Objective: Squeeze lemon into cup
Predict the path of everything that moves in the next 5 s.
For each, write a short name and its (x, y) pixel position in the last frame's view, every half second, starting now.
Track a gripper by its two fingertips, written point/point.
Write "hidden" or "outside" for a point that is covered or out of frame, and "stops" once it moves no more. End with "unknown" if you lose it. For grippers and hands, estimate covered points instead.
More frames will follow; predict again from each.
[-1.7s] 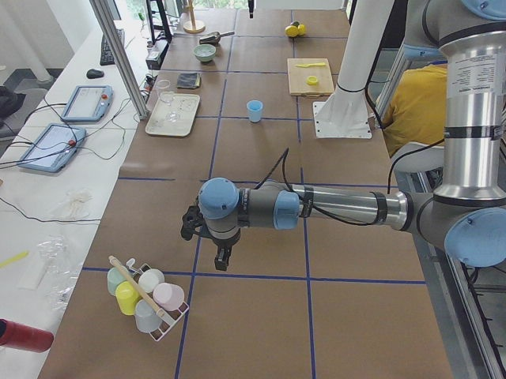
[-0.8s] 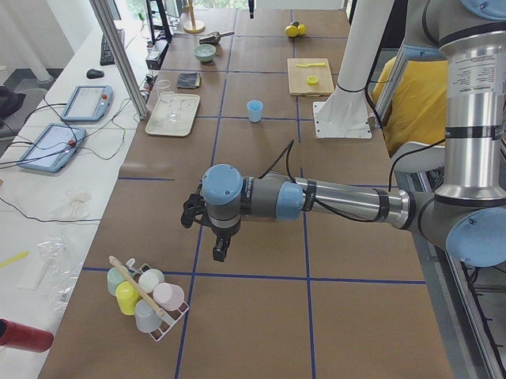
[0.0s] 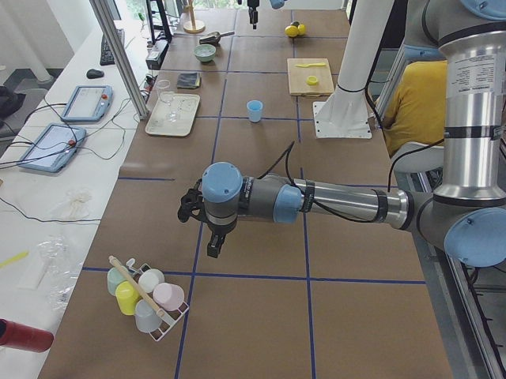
robot's right gripper: (255, 30)/(252, 25) (266, 47)/(263, 43) (291, 65)/(288, 60) (306, 75)/(303, 67) (309, 79)/(307, 70) (312, 82)/(310, 72) (313, 84)/(311, 74) stops

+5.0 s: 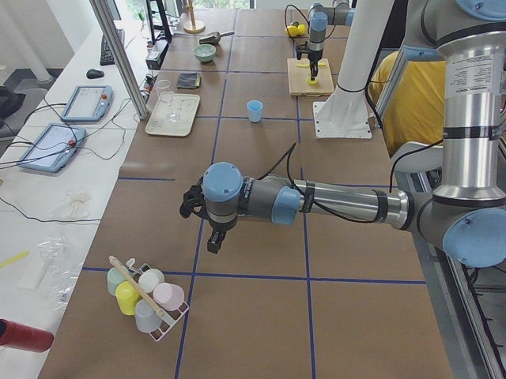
yellow lemon slice: (313, 78) (297, 80) (281, 82) (266, 85) (257, 95) hidden hidden hidden hidden hidden hidden
robot's left gripper: (217, 247)/(229, 221) (217, 245)/(229, 220) (217, 245)/(229, 219) (217, 244)/(229, 218) (217, 244)/(229, 218) (217, 243)/(229, 218) (218, 243)/(229, 217) (217, 239)/(228, 213) (223, 222)/(229, 200) (226, 224)/(231, 204) (232, 224)/(236, 206)
robot's right gripper: (312, 81)/(311, 77) (308, 78)/(307, 75) (289, 82)/(289, 78) (264, 90)/(266, 86) (254, 102)/(256, 99) (253, 104)/(256, 101) (253, 105)/(256, 101) (252, 104)/(257, 98) (252, 87)/(256, 81) (253, 78)/(257, 72) (253, 78)/(257, 72)

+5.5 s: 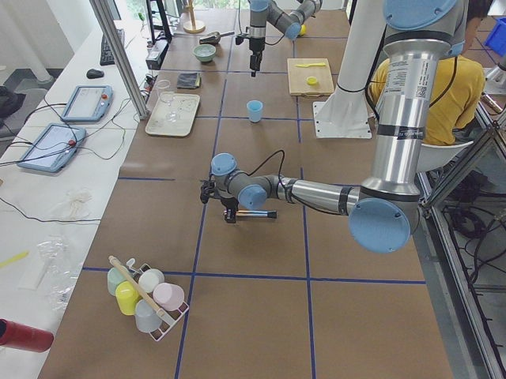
metal muddler with black tip: (251, 214) (250, 215) (246, 189) (241, 146) (236, 105) (239, 88) (243, 75) (245, 73) (246, 83) (247, 88) (249, 92)
robot's left gripper: (233, 223)/(236, 210) (234, 221)/(236, 212) (233, 203)/(235, 197) (222, 144)/(225, 139) (221, 98)/(225, 94) (222, 76)/(225, 72) (231, 67)/(234, 62) (233, 68)/(236, 63) (236, 77)/(239, 73) (238, 80)/(241, 76) (242, 83)/(244, 79)
robot's right gripper: (254, 78)/(257, 72) (254, 78)/(258, 72) (254, 77)/(258, 72) (255, 70)/(259, 66) (252, 53)/(256, 49) (250, 38)/(254, 35) (250, 29)/(253, 26) stops

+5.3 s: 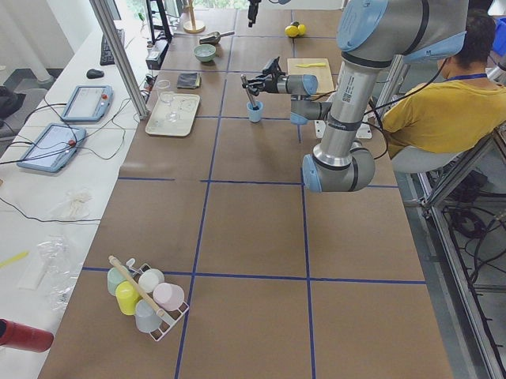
metal muddler with black tip: (250, 94) (250, 97) (250, 92) (248, 82) (247, 71) (246, 71) (248, 94) (255, 135) (261, 176) (260, 198) (254, 206)
robot's left gripper: (243, 86)/(245, 83) (243, 90)/(246, 86) (245, 91)/(247, 87) (245, 85)/(248, 81) (241, 65)/(244, 62) (236, 57)/(240, 54) (233, 75)/(238, 72) (234, 118)/(238, 114) (246, 176)/(248, 171) (246, 210)/(247, 204) (238, 212)/(239, 207)

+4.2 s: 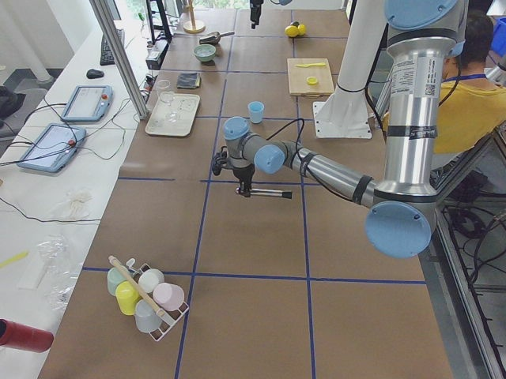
metal muddler with black tip: (264, 193) (258, 201) (252, 208) (249, 211) (248, 212) (248, 213) (247, 214) (247, 214) (247, 215) hidden hidden
robot's left gripper: (248, 197)/(249, 191) (244, 213)/(245, 207) (236, 213)/(237, 207) (233, 217)/(234, 211) (232, 217)/(233, 212) (232, 218)/(233, 212) (232, 219)/(233, 212) (227, 212)/(230, 197) (200, 216)/(211, 195) (199, 252)/(213, 228) (219, 277)/(230, 250)
robot's right gripper: (253, 30)/(257, 26) (254, 30)/(258, 27) (254, 31)/(257, 27) (254, 31)/(258, 27) (254, 31)/(258, 27) (254, 31)/(258, 27) (254, 31)/(258, 27) (254, 31)/(258, 27) (258, 28)/(260, 24) (262, 19)/(261, 13) (265, 10)/(262, 4)

